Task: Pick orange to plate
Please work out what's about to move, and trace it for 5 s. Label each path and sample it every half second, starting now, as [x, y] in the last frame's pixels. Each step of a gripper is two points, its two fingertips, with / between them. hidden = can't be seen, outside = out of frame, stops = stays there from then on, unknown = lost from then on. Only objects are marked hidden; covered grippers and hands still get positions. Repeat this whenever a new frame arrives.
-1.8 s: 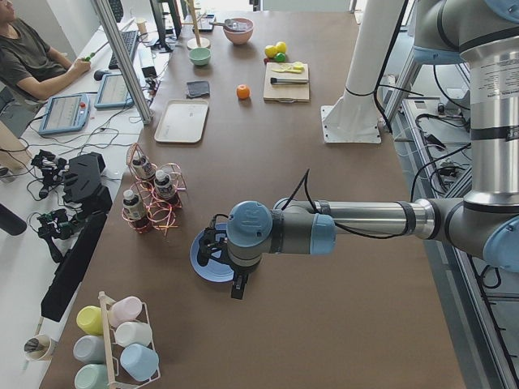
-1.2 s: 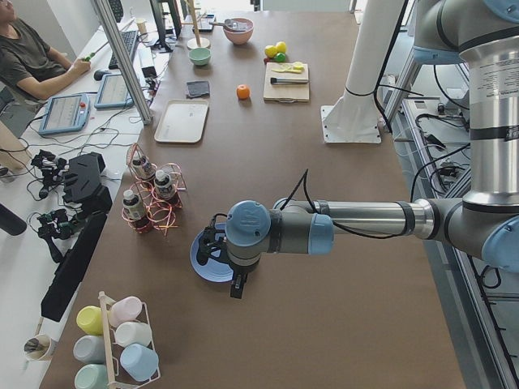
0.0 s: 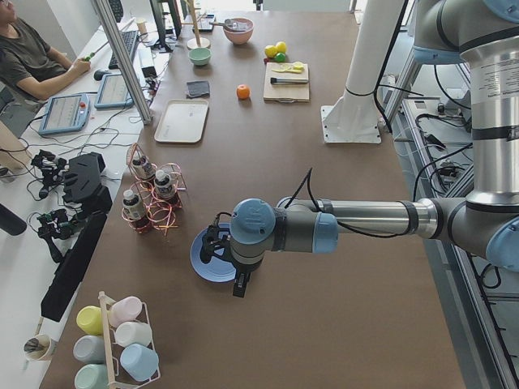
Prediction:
blue plate: [221, 252] [221, 252] [221, 252] [221, 252] [221, 252] [221, 252] [221, 252] [223, 251] [227, 249] [229, 244] [226, 224]
robot's left gripper: [240, 289]/[248, 258] [241, 288]/[248, 257] [240, 287]/[248, 256] [241, 288]/[248, 257] [235, 298]/[241, 267] [227, 304]/[233, 276] [227, 303]/[233, 276] [222, 294]/[228, 269] [222, 289]/[228, 268] [224, 278]/[225, 273] [218, 239]/[218, 238]

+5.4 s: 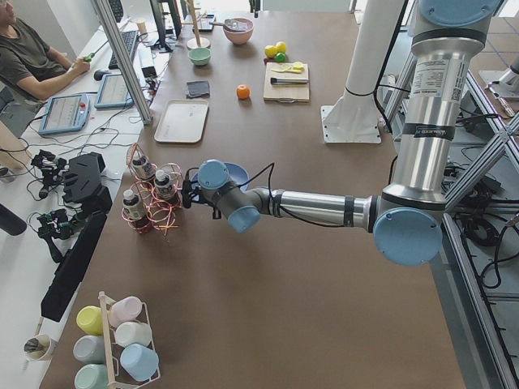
blue plate: [221, 185] [232, 135] [241, 128] [251, 125] [260, 123] [262, 122] [263, 122] [266, 124] [268, 127] [269, 130] [271, 132]
orange: [243, 92] [243, 92] [243, 92] [243, 92] [243, 92] [243, 92] [243, 92] hidden hidden hidden [253, 109]
robot's left gripper: [221, 196]/[221, 195] [234, 156]/[234, 155] [243, 133]/[242, 132] [258, 133]/[258, 132] [264, 136]/[264, 135] [265, 137]/[265, 136] [266, 136]/[266, 135] [267, 139]/[264, 128] [248, 145]/[246, 127] [233, 156]/[233, 138] [230, 156]/[229, 138]
robot's right gripper: [256, 23]/[252, 18] [249, 39]/[246, 34] [247, 62]/[246, 55] [247, 80]/[246, 72] [246, 92]/[246, 84] [244, 97]/[244, 89] [244, 97]/[244, 90] [243, 96]/[244, 90] [247, 104]/[248, 98] [253, 116]/[254, 109] [256, 118]/[257, 111]

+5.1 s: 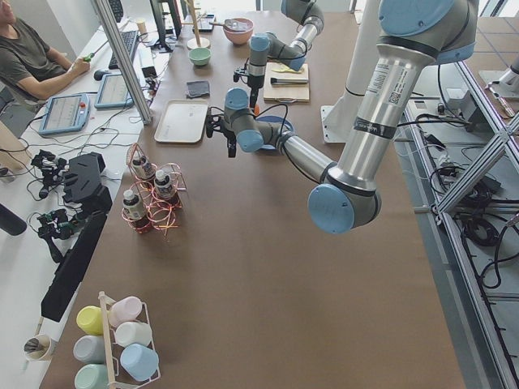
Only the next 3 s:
orange: [253, 109] [271, 126] stops
robot's left gripper: [228, 157]/[228, 139] [220, 167]/[222, 148] [220, 170]/[222, 151] [217, 173]/[221, 154] [205, 195]/[212, 174] [198, 245]/[210, 220] [201, 280]/[214, 251]
robot's right gripper: [259, 121]/[261, 114] [272, 133]/[273, 125] [272, 136]/[274, 128] [263, 117]/[265, 108] [251, 62]/[250, 54] [251, 19]/[248, 13] [257, 7]/[254, 2]

